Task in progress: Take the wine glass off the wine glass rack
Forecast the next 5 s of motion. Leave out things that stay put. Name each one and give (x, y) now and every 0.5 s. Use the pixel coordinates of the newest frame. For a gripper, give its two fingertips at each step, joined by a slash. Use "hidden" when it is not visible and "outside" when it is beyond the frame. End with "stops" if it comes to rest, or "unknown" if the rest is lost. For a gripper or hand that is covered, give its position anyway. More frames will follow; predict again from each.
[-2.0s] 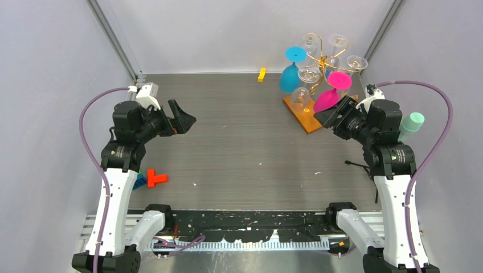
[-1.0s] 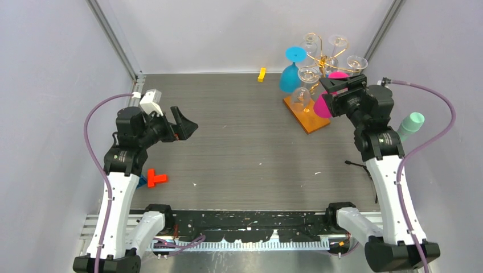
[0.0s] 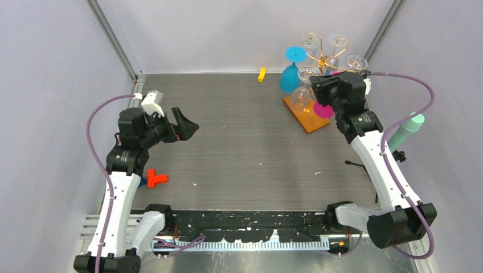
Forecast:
clear wine glass: (303, 89) (305, 89) (307, 90) (303, 86) (304, 84) (309, 86) (312, 95) (293, 117) (256, 140) (244, 140) (241, 140)
robot's left gripper: (179, 127)/(198, 125) (179, 127)/(198, 125) (178, 127)/(198, 126) (178, 127)/(198, 126) (178, 127)/(198, 126) (179, 127)/(198, 126) (181, 127)/(200, 126) (219, 121)/(231, 132) (242, 128)/(249, 147) (246, 124)/(252, 138) (245, 129)/(251, 138)
robot's right gripper: (312, 78)/(313, 85) (313, 77)/(313, 77) (313, 76)/(313, 77) (306, 72)/(306, 72) (308, 68)/(308, 69) (322, 67)/(322, 67) (322, 79)/(322, 79) (300, 107)/(300, 107) (263, 123)/(263, 123) (251, 126)/(251, 126) (250, 123)/(250, 124)

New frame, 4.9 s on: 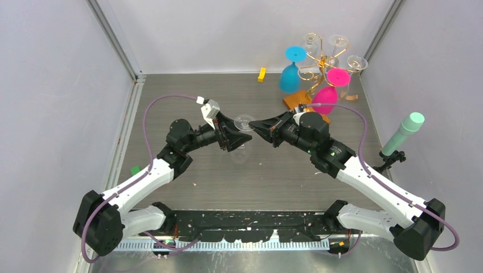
clear wine glass: (241, 140) (240, 140) (236, 138) (219, 119) (212, 114) (211, 115) (211, 116) (224, 110) (242, 118) (254, 120) (257, 115)
robot's left gripper: (246, 126)/(251, 136) (249, 132)/(251, 135) (246, 129)/(247, 130) (215, 99)/(216, 98) (202, 97)/(203, 96) (203, 100)/(203, 99) (201, 103)/(201, 102) (199, 117)/(200, 104) (185, 133)/(203, 128) (190, 139)/(211, 139) (193, 141)/(215, 141)
robot's right gripper: (250, 125)/(250, 125) (249, 123)/(249, 124) (247, 115)/(249, 130) (242, 126)/(247, 138) (226, 127)/(229, 134) (224, 123)/(226, 126) (220, 122)/(220, 122) (226, 114)/(227, 115) (241, 122)/(242, 121) (251, 123)/(253, 122) (252, 114)/(253, 113)

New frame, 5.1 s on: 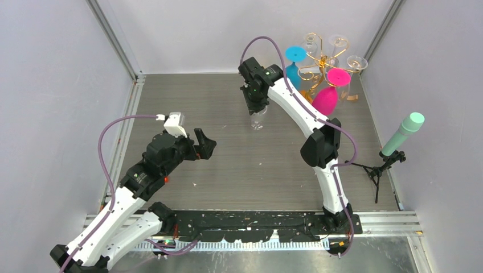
blue wine glass: (292, 72) (292, 72) (292, 72) (292, 72) (292, 72) (292, 72) (291, 72) (295, 70) (298, 68) (295, 65) (298, 62)
robot's left gripper: (194, 141)/(215, 141) (195, 141)/(216, 142) (194, 139)/(216, 140) (202, 130)/(223, 131) (218, 121)/(237, 123) (214, 123)/(233, 125) (212, 124)/(231, 126) stops
robot's right gripper: (252, 114)/(253, 113) (249, 108)/(256, 106) (245, 100)/(258, 96) (271, 72)/(287, 71) (299, 54)/(314, 61) (297, 51)/(308, 59) (296, 54)/(301, 59) (298, 52)/(301, 55) (298, 51)/(299, 53) (295, 49)/(295, 49) (298, 44)/(298, 45)

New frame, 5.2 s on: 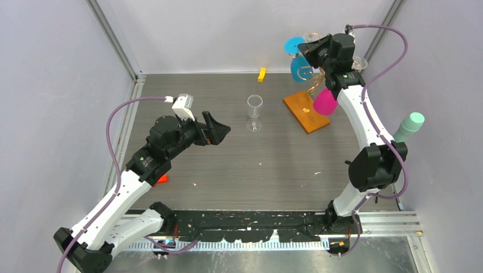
blue wine glass: (300, 62) (304, 63) (292, 66) (268, 73) (251, 89) (255, 94) (250, 92) (240, 94) (225, 97) (210, 100) (219, 112)
robot's left gripper: (210, 126)/(229, 127) (210, 127)/(229, 127) (209, 127)/(228, 127) (220, 128)/(236, 128) (226, 115)/(233, 111) (237, 108)/(235, 103) (237, 102)/(235, 100) (230, 101)/(230, 101) (219, 91)/(220, 91) (219, 105)/(219, 105) (230, 114)/(230, 114)
robot's right gripper: (301, 46)/(301, 47) (309, 46)/(309, 47) (299, 52)/(299, 53) (278, 55)/(278, 55) (276, 77)/(276, 77) (280, 79)/(280, 80) (282, 78)/(281, 78) (280, 77)/(273, 86) (275, 86)/(275, 99) (276, 100)/(283, 111) (281, 105)/(289, 115)

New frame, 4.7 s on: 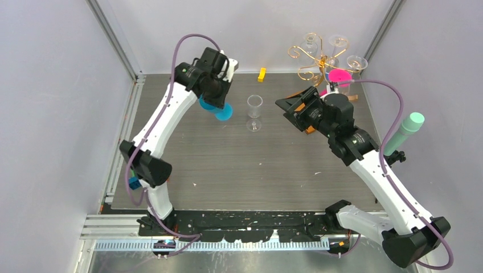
blue wine glass: (215, 105) (221, 115) (224, 119) (225, 114) stops
pink wine glass: (331, 94) (331, 94) (331, 94) (331, 94) (331, 94) (331, 94) (331, 94) (332, 94) (340, 94) (345, 96) (341, 97)
robot's left gripper: (222, 106)/(222, 106) (231, 118)/(231, 118) (231, 118)/(234, 119) (234, 110)/(234, 110) (228, 104)/(238, 109) (216, 93)/(238, 104) (209, 104)/(231, 115) (203, 114)/(225, 124) (204, 118)/(225, 128) stops
robot's right gripper: (277, 102)/(285, 113) (282, 106)/(291, 116) (301, 107)/(314, 118) (312, 110)/(326, 120) (320, 108)/(336, 120) (328, 86)/(348, 101) (347, 77)/(364, 94) (342, 79)/(353, 92) (347, 78)/(349, 81) stops

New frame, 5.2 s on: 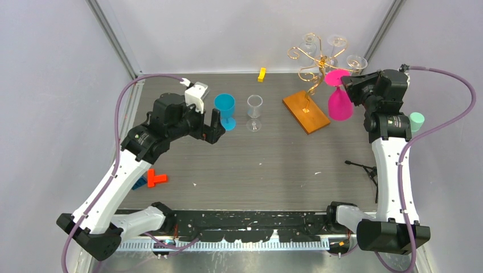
pink wine glass: (340, 97) (331, 90) (337, 85) (351, 91) (340, 100) (303, 99) (278, 96) (272, 91) (263, 90) (230, 91) (191, 107)
robot's left gripper: (203, 120)/(224, 129) (202, 120)/(224, 130) (201, 119)/(223, 129) (201, 119)/(223, 130) (215, 121)/(234, 129) (241, 119)/(253, 116) (261, 106)/(262, 97) (258, 92)/(256, 89) (253, 87)/(252, 87) (228, 84)/(228, 84) (198, 100)/(199, 100)
robot's right gripper: (344, 79)/(344, 79) (339, 73)/(339, 73) (343, 67)/(343, 68) (358, 71)/(358, 72) (353, 86)/(353, 87) (322, 84)/(322, 84) (299, 83)/(299, 83) (301, 79)/(300, 79) (302, 79)/(297, 85) (301, 89)/(301, 104) (301, 97)/(304, 111)

